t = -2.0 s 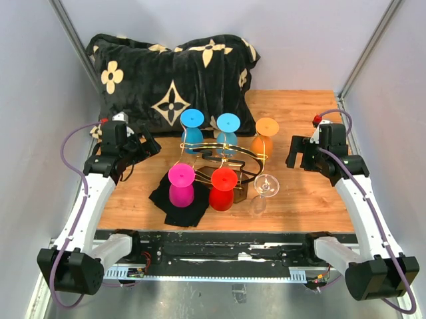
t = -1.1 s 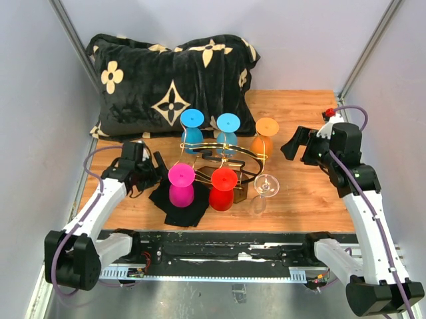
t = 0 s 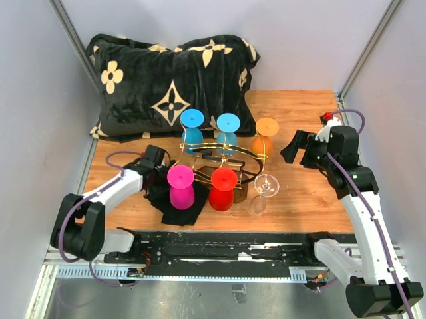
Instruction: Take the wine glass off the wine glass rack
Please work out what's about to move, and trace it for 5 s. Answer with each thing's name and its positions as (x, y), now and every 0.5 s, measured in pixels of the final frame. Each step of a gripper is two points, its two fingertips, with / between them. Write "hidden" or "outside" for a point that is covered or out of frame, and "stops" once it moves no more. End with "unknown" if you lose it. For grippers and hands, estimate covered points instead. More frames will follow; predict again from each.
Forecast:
black cloth: (178, 199) (149, 191) (148, 189) (142, 188) (120, 188) (102, 190) (97, 190) (95, 190) stops
orange wine glass: (264, 138) (264, 138) (264, 138) (264, 138) (264, 138) (264, 138) (262, 137) (266, 134) (265, 133) (262, 135) (274, 145)
robot's left gripper: (164, 195)/(183, 186) (126, 178)/(140, 160) (155, 191)/(173, 179) (151, 196)/(168, 182) (100, 190)/(110, 170) (94, 169)/(103, 147) (120, 189)/(131, 170) (123, 200)/(135, 181) (112, 196)/(121, 175) (109, 189)/(117, 167) (111, 188)/(119, 167)
robot's right gripper: (282, 151)/(305, 155) (284, 151)/(307, 154) (284, 150)/(307, 153) (284, 150)/(308, 153) (281, 149)/(304, 153) (279, 136)/(295, 140) (272, 128)/(275, 130) (272, 123)/(273, 124) (274, 121)/(274, 121) (268, 118)/(268, 118) (276, 134)/(276, 134)

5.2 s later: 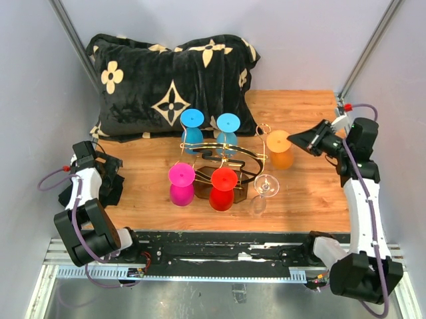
orange wine glass: (280, 150) (313, 141) (328, 121) (337, 98) (335, 86) (330, 92) (328, 98) stops
robot's left gripper: (111, 188)/(120, 167) (112, 186)/(121, 166) (109, 177)/(118, 157) (115, 177)/(125, 159) (113, 170)/(123, 152) (117, 172)/(126, 154) (120, 173)/(130, 155) (121, 174)/(131, 156) (121, 174)/(131, 156) (118, 146)/(129, 131) (123, 132)/(136, 119)
robot's right gripper: (289, 137)/(289, 137) (313, 129)/(314, 129) (319, 101)/(319, 101) (313, 111)/(313, 110) (315, 104)/(315, 104) (312, 112)/(313, 111) (306, 117)/(312, 103) (296, 125)/(307, 111) (300, 110)/(314, 109) (274, 137)/(282, 139) (251, 111)/(258, 114)

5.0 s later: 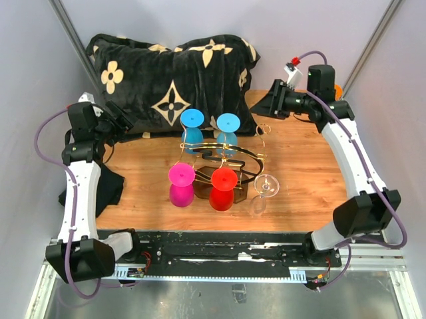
light blue wine glass: (228, 134) (228, 134) (228, 134) (231, 127) (227, 124) (223, 128) (229, 133) (243, 130) stops
robot's left gripper: (124, 131)/(137, 119) (134, 128)/(147, 117) (146, 144)/(160, 134) (163, 151)/(178, 143) (163, 155)/(177, 148) (162, 155)/(176, 148) (168, 159)/(176, 155) (168, 158)/(171, 156) (166, 163)/(169, 161) (169, 169)/(171, 167) (170, 170)/(172, 169)
robot's right gripper: (250, 111)/(256, 113) (239, 117)/(245, 119) (233, 122)/(238, 124) (231, 120)/(231, 120) (227, 115)/(227, 115) (224, 114)/(224, 114) (236, 120)/(237, 120) (248, 121)/(248, 121) (248, 121)/(248, 121) stops

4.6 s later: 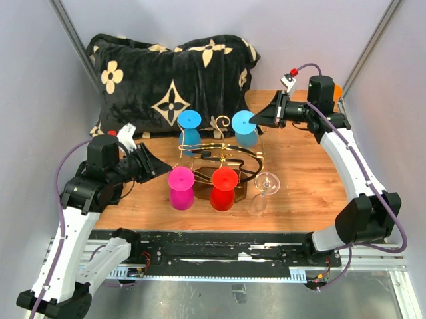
robot's left gripper: (169, 169)/(172, 168) (170, 171)/(173, 169) (170, 176)/(176, 172) (168, 176)/(174, 172) (169, 180)/(175, 175) (173, 178)/(178, 174) (175, 177)/(177, 175) (169, 175)/(174, 172) (172, 176)/(176, 174) stops

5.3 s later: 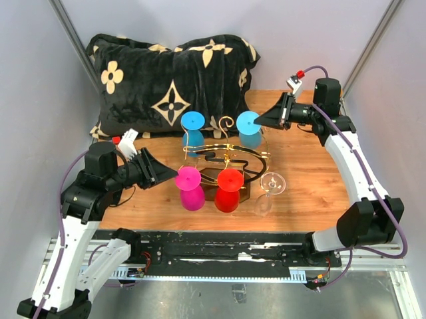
light blue wine glass: (250, 130) (256, 114) (276, 103) (295, 113) (309, 134) (327, 154) (348, 163) (349, 166) (347, 160) (351, 136) (349, 113)
pink wine glass: (190, 189) (190, 179) (190, 178) (189, 181) (188, 181) (188, 181) (187, 181) (191, 180) (189, 180) stops
blue wine glass: (193, 133) (200, 129) stops
robot's right gripper: (255, 121)/(255, 121) (262, 107)/(262, 107) (276, 94)/(276, 94) (289, 109)/(289, 109) (295, 131)/(295, 131) (311, 151)/(312, 151) (322, 161)/(322, 161) (323, 165)/(323, 165) (324, 163)/(325, 163) (326, 145)/(326, 145) (326, 126)/(326, 126)

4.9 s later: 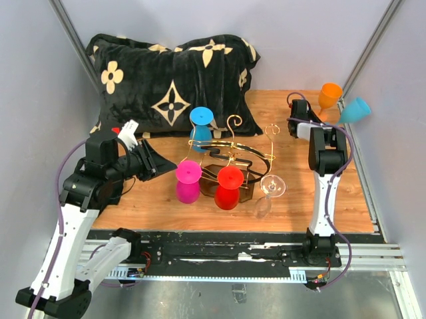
light blue wine glass: (350, 114) (341, 108) (339, 108) stops
pink wine glass: (188, 182) (188, 182) (188, 181) (188, 182) (189, 182) (190, 182) (190, 182) (190, 181) (189, 181) (190, 175) (191, 170)
robot's left gripper: (174, 167)/(176, 165) (175, 166)/(178, 164) (175, 166)/(178, 164) (174, 166)/(178, 163) (175, 168)/(178, 166) (178, 168)/(179, 167) (179, 166)/(179, 166) (184, 168)/(186, 167) (189, 168)/(189, 168) (186, 170)/(186, 170) (179, 164)/(179, 164)
robot's right gripper: (326, 128)/(327, 127) (322, 125)/(323, 123) (316, 126)/(319, 124) (302, 136)/(310, 131) (301, 141)/(310, 136) (302, 146)/(311, 142) (302, 147)/(311, 144) (302, 150)/(311, 146) (302, 151)/(311, 147) (304, 147)/(314, 145) (303, 151)/(313, 148)

